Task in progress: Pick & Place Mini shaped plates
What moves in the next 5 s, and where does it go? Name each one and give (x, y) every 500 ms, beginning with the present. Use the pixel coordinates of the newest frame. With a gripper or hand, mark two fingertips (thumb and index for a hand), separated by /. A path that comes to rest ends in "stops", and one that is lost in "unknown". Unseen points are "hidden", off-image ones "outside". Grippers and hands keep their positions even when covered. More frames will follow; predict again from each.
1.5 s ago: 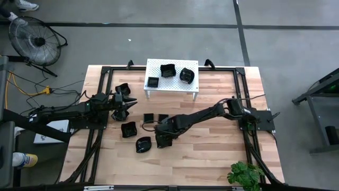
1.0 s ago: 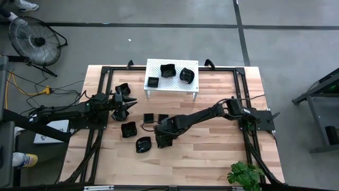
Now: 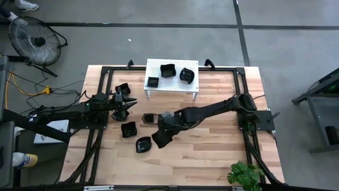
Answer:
black wavy-edged mini plate: (162, 138) (164, 119) (165, 99) (170, 74) (171, 63) (169, 63) (168, 66) (167, 69) stops
human hand: outside outside outside (190, 190)/(200, 190) (188, 190)/(203, 189) (185, 190)/(206, 188) (181, 190)/(203, 186) (179, 190)/(201, 185) (180, 190)/(201, 186) (179, 190)/(188, 190) outside
robot's left gripper: (137, 100)/(138, 102) (137, 100)/(138, 102) (137, 100)/(138, 102) (137, 100)/(138, 102) (136, 96)/(137, 98) (133, 92)/(135, 94) stops
robot's right gripper: (166, 133)/(166, 133) (166, 116)/(166, 116) (169, 95)/(169, 94) (175, 68)/(175, 68) (171, 61)/(171, 61) (172, 63)/(172, 63) (171, 66)/(172, 66) (172, 67)/(173, 67) (172, 67)/(173, 67) (173, 73)/(174, 72) (178, 104)/(179, 103)

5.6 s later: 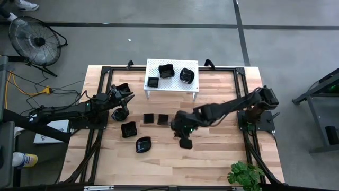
robot's right gripper: (174, 137)/(174, 135) (162, 136)/(162, 133) (161, 131)/(161, 126) (162, 128)/(162, 123) (163, 126)/(162, 121) (163, 126)/(163, 122) (163, 126)/(163, 121) (163, 124)/(163, 123) (163, 126)/(163, 126) (163, 128)/(163, 128) (160, 126)/(160, 126)

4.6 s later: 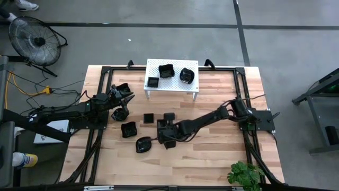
small black square plate: (162, 124) (156, 118) (151, 111) (144, 101) (143, 92) (145, 84) hidden hidden hidden hidden hidden
robot's right gripper: (163, 128)/(163, 128) (159, 125)/(159, 125) (153, 116)/(153, 116) (146, 106)/(146, 106) (140, 96)/(140, 96) (144, 87)/(144, 87) (153, 81)/(153, 81) (153, 81)/(153, 81) (153, 83)/(153, 83) stops

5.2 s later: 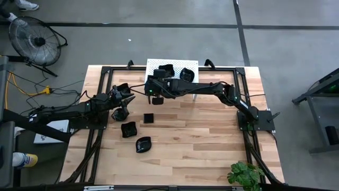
robot's right gripper: (153, 84)/(153, 84) (153, 84)/(153, 84) (153, 85)/(153, 82) (152, 85)/(153, 80) (151, 87)/(152, 81) (148, 109)/(148, 104) (151, 123)/(150, 118) (149, 126)/(147, 121) stops

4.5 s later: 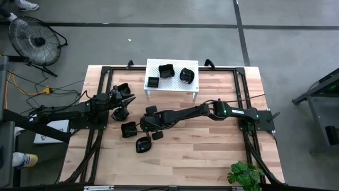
small black square plate: (149, 118) (149, 118) (149, 118) (148, 118) (146, 117) (144, 112) (144, 103) (146, 91) (148, 84) hidden hidden
robot's right gripper: (150, 125)/(149, 120) (150, 124)/(149, 121) (150, 123)/(149, 121) (149, 123)/(149, 122) (147, 121)/(147, 121) (145, 115)/(145, 115) (145, 108)/(145, 108) (147, 94)/(147, 94) (149, 87)/(149, 87) (153, 85)/(153, 85) (153, 84)/(153, 84)

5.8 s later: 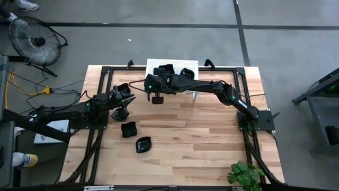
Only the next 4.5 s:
robot's right gripper: (153, 85)/(153, 84) (153, 85)/(153, 84) (153, 86)/(153, 82) (153, 84)/(154, 80) (153, 84)/(154, 80) (153, 85)/(153, 81) (149, 99)/(149, 96) (152, 93)/(152, 93) (153, 89)/(153, 89) (153, 90)/(153, 90)

